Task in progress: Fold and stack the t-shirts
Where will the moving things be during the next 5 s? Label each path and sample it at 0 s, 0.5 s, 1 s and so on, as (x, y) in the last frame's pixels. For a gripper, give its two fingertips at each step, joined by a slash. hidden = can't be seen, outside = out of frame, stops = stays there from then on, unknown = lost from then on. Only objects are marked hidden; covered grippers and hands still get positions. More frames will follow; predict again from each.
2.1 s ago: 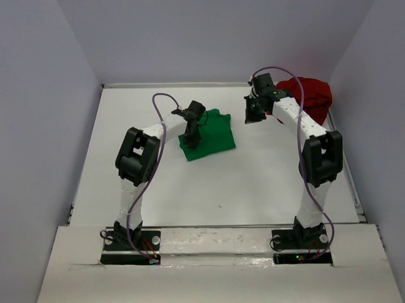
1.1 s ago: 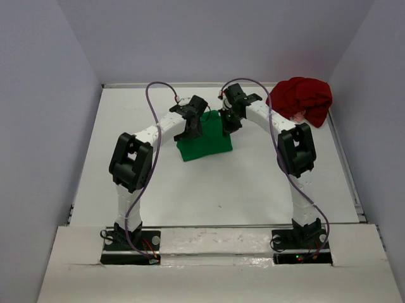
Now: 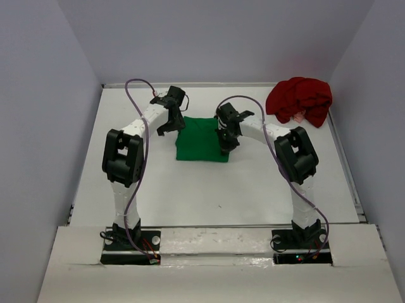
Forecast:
folded green t-shirt: (202, 140) (203, 140) (203, 140) (203, 140) (204, 140) (208, 141) (208, 141) (196, 134) (175, 123) (151, 116) (131, 113)
robot's left gripper: (164, 134)/(177, 130) (155, 139)/(173, 132) (163, 137)/(177, 129) (171, 137)/(184, 130) (178, 134)/(190, 128) (187, 137)/(198, 131) (191, 136)/(191, 136) (182, 126)/(182, 126) (158, 114)/(158, 114) (131, 112)/(131, 112) (114, 111)/(114, 111)
robot's right gripper: (222, 154)/(222, 154) (221, 146)/(221, 146) (228, 130)/(228, 130) (235, 122)/(235, 122) (235, 119)/(235, 119) (235, 118)/(235, 118) (237, 117)/(237, 117) (238, 122)/(238, 122) (240, 124)/(240, 124) (238, 128)/(238, 128) (242, 136)/(242, 136)

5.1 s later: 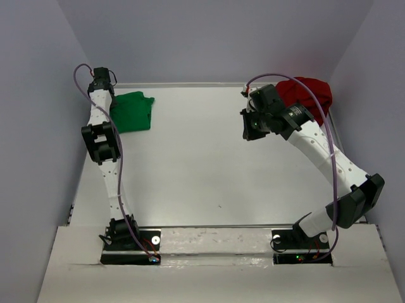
robot's left gripper: (109, 110)/(109, 110) (108, 103)/(108, 103) (109, 103)/(110, 103) (110, 100)/(110, 100) (105, 104)/(112, 103) (90, 100)/(107, 96) (109, 93)/(124, 91) (138, 92)/(138, 92) (132, 104)/(132, 104) stops
robot's right gripper: (243, 137)/(243, 137) (244, 137)/(244, 137) (245, 137)/(245, 137) (246, 139)/(246, 139) (246, 142)/(246, 142) (250, 145)/(250, 145) (249, 147)/(249, 147) (253, 148)/(253, 148) stops

